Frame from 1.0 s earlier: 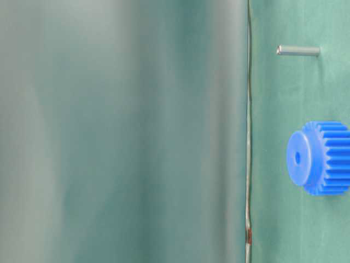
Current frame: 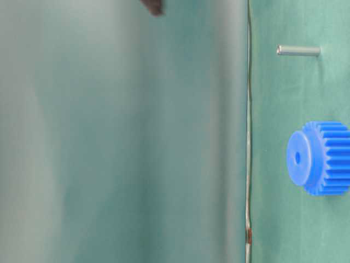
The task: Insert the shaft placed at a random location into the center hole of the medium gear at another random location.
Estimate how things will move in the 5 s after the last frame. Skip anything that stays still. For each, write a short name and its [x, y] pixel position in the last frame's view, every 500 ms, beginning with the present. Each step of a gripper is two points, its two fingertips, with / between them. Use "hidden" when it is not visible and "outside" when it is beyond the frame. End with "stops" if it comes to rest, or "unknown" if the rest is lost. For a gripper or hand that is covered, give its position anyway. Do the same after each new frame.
silver metal shaft: [298, 50] [298, 50] [298, 51] [296, 52] [278, 56] [230, 54] [235, 89] [241, 125] [253, 156] [277, 160] [265, 163]
black robot gripper: [160, 14]/[155, 14] [251, 45]/[238, 45] [288, 54]/[274, 52] [281, 55]/[276, 54] [260, 59]/[256, 57] [211, 56]/[208, 54] [215, 92]/[213, 90] [220, 128]/[218, 125] [231, 160]/[229, 157] [255, 166]/[253, 163] [242, 168]/[240, 164]

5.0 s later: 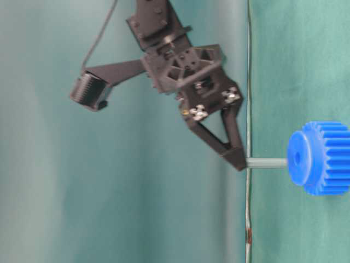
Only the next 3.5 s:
silver metal shaft: [265, 163] [263, 161] [277, 162] [277, 157] [276, 157] [297, 157] hidden hidden
black robot gripper: [242, 168]/[240, 164] [240, 165]/[238, 162] [254, 168]/[253, 164] [254, 162]/[253, 158] [253, 162]/[252, 158] [275, 161]/[273, 157] [292, 166]/[290, 162] [293, 166]/[290, 162]

